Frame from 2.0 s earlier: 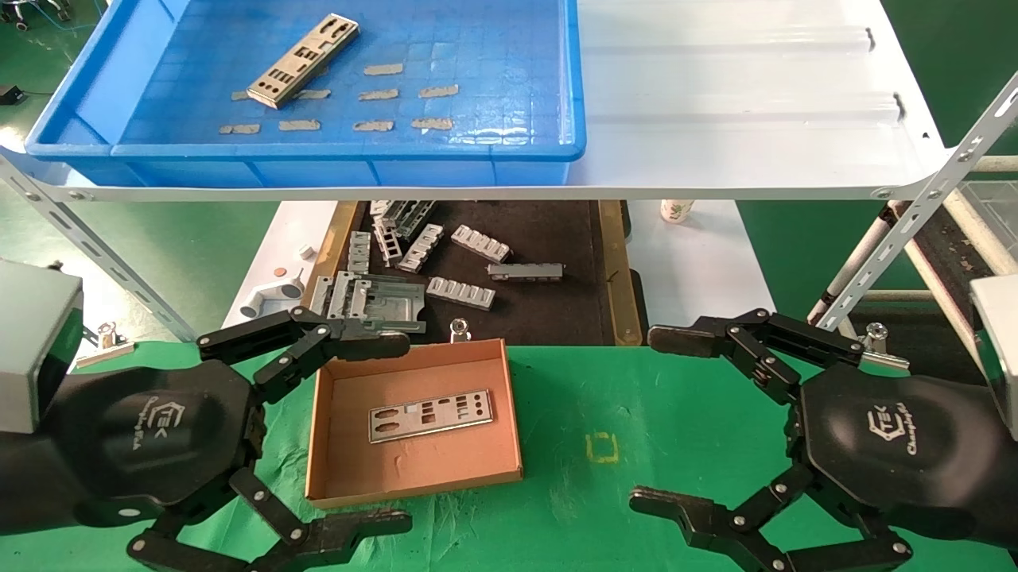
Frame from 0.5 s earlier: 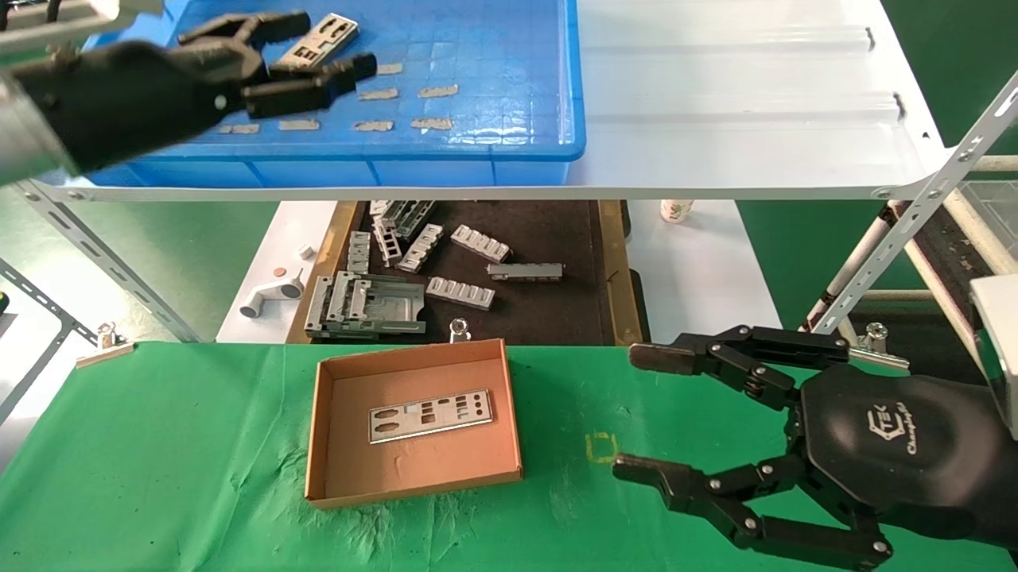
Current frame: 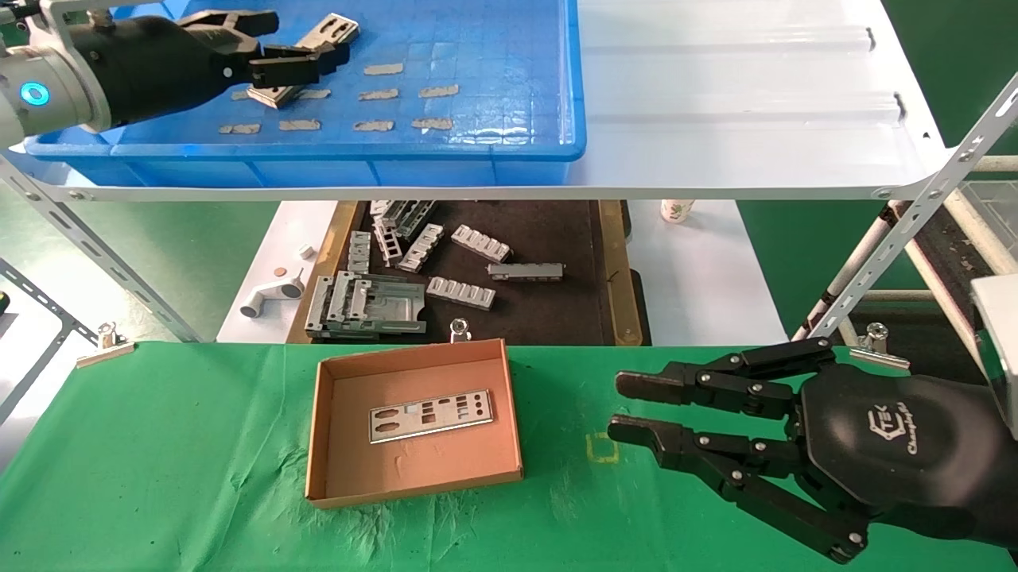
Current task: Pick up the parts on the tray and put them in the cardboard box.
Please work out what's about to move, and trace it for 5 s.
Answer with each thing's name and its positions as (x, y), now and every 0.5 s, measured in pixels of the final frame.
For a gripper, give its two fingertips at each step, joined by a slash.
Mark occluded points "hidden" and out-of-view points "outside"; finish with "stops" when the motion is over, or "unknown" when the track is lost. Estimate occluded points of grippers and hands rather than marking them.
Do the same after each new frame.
perforated metal plate: (302, 59) (302, 59) (302, 59) (300, 56) (297, 52) (293, 48) (283, 2) (394, 33) (426, 172) (427, 342) (423, 404)
left gripper: (277, 21)/(347, 54) (259, 35)/(332, 65) (263, 45)/(332, 70) (267, 47)/(328, 67) (271, 44)/(320, 60) (276, 40)/(312, 52) (280, 0)/(313, 14) (369, 16)/(393, 57) (409, 146)/(420, 202) (417, 317)/(427, 365) (420, 381)/(431, 420)

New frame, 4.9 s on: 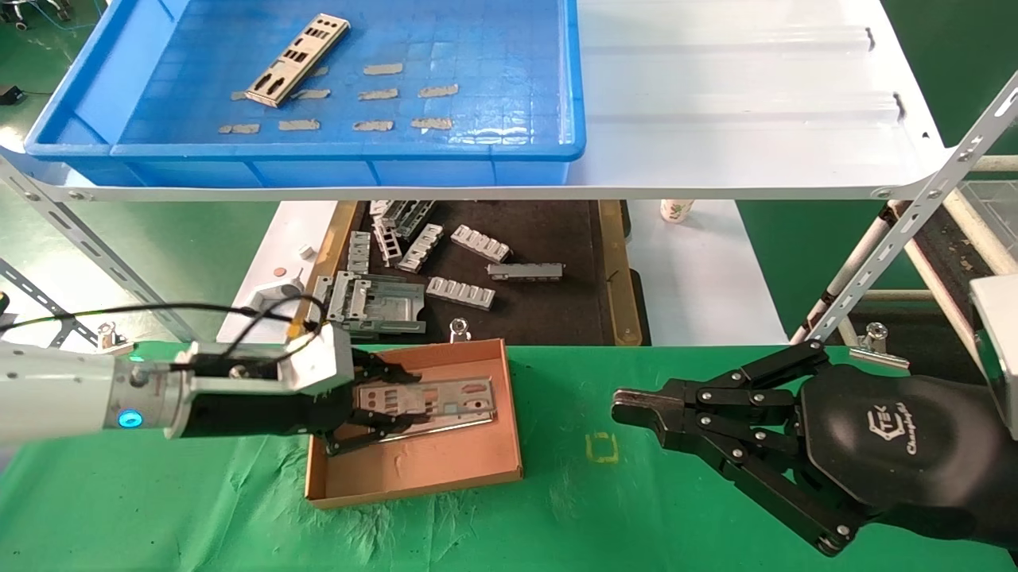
left gripper: (420, 378)/(431, 418) (420, 390)/(429, 430) (423, 384)/(431, 424) (415, 383)/(425, 435) (402, 359)/(418, 434) (402, 310)/(429, 392) (404, 292)/(428, 382) (404, 286)/(426, 389) (405, 303)/(420, 429) (406, 331)/(412, 492) (409, 350)/(409, 534)
right gripper: (614, 399)/(612, 411) (614, 399)/(612, 411) (614, 399)/(612, 411) (614, 399)/(612, 411) (614, 399)/(612, 411) (614, 399)/(612, 411) (617, 381)/(610, 432) (630, 357)/(615, 464) (642, 342)/(624, 488) (649, 337)/(631, 499) (649, 337)/(631, 499)

